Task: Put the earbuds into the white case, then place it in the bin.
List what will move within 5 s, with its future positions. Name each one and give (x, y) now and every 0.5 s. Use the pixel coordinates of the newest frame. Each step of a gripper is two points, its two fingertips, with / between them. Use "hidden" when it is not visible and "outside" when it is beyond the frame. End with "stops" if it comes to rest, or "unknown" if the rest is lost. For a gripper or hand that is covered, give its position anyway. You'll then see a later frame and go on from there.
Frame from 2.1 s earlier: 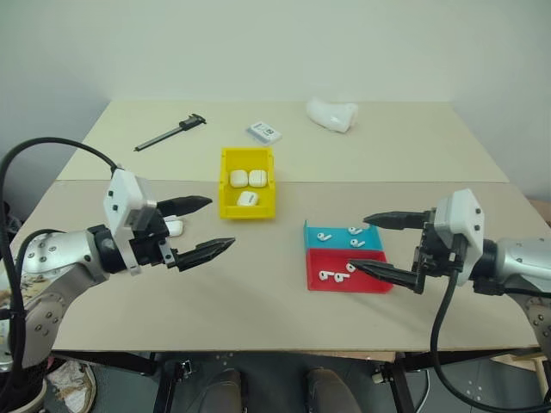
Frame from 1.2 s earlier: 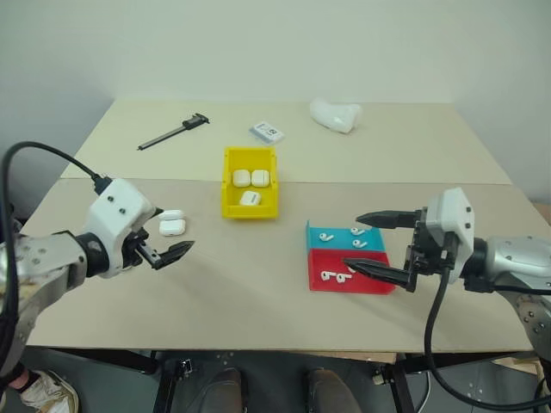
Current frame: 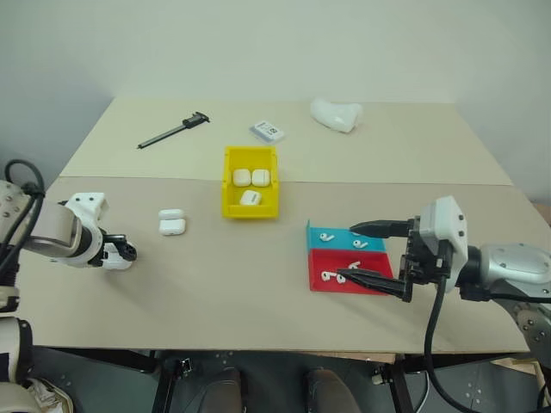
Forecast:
white earbud charging case: (116, 257) (121, 255) (127, 238) (172, 174) (288, 176) (303, 200) (304, 203) (301, 202) (299, 203) (304, 201) (318, 197)
white earbud: (342, 277) (342, 277) (342, 277) (342, 277) (342, 277) (342, 277) (342, 277) (342, 277) (343, 270) (348, 225) (348, 155)
left gripper: (126, 246)/(136, 256) (114, 247)/(145, 257) (125, 235)/(145, 245) (168, 179)/(194, 188) (283, 171)/(304, 206) (298, 191)/(316, 231) (300, 197)/(321, 234) (297, 196)/(317, 232) (295, 197)/(316, 232) (300, 196)/(320, 231) (314, 192)/(332, 227)
right gripper: (349, 229)/(337, 271) (349, 226)/(337, 268) (351, 223)/(338, 266) (354, 218)/(340, 260) (359, 226)/(348, 265) (346, 253)/(342, 280) (344, 262)/(343, 282) (342, 267)/(342, 282) (342, 266)/(341, 274) (348, 220)/(343, 229) (347, 149)/(337, 159)

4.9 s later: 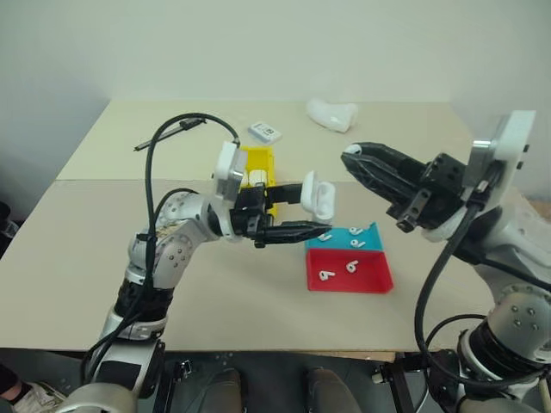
white earbud charging case: (318, 197) (317, 198) (316, 201) (311, 198) (292, 190) (276, 181) (271, 181) (269, 184) (279, 181) (303, 181) (319, 188)
white earbud: (352, 151) (331, 170) (324, 184) (318, 187) (298, 181) (281, 172) (275, 171) (273, 175) (284, 172) (309, 172) (324, 178)
white earbud: (324, 237) (324, 237) (324, 237) (324, 237) (324, 237) (324, 237) (324, 237) (324, 237) (338, 198) (354, 163) (331, 185)
left gripper: (314, 192)/(332, 227) (314, 193)/(332, 228) (313, 196)/(330, 231) (308, 193)/(326, 227) (289, 185)/(310, 217) (272, 177)/(295, 208) (267, 176)/(291, 207) (264, 180)/(288, 211) (275, 177)/(299, 208) (299, 177)/(322, 210) (314, 183)/(336, 218)
right gripper: (351, 145)/(341, 156) (331, 163)/(321, 174) (325, 174)/(314, 189) (343, 158)/(319, 192) (347, 179)/(335, 217) (323, 215)/(330, 233) (319, 230)/(325, 244) (319, 233)/(323, 240) (337, 194)/(335, 205) (356, 157)/(346, 167) (334, 175)/(324, 190)

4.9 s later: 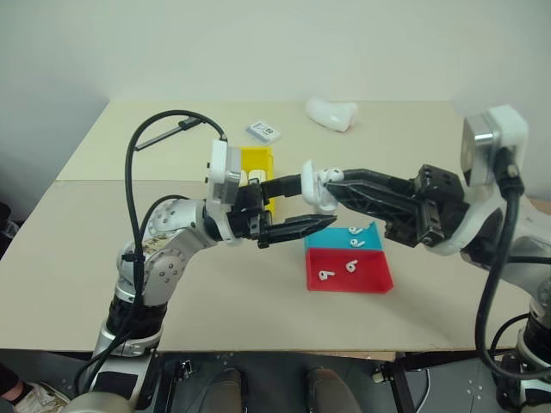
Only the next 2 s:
white earbud charging case: (319, 187) (316, 191) (315, 194) (330, 203) (309, 179)
white earbud: (324, 177) (323, 182) (321, 185) (336, 198) hidden
white earbud: (332, 181) (325, 200) (323, 202) (337, 213) hidden
left gripper: (314, 182)/(337, 218) (313, 187)/(332, 221) (312, 190)/(332, 222) (325, 196)/(343, 230) (300, 171)/(323, 201)
right gripper: (336, 172)/(325, 184) (328, 188)/(319, 215) (343, 185)/(338, 201) (303, 183)/(300, 190) (328, 178)/(326, 181)

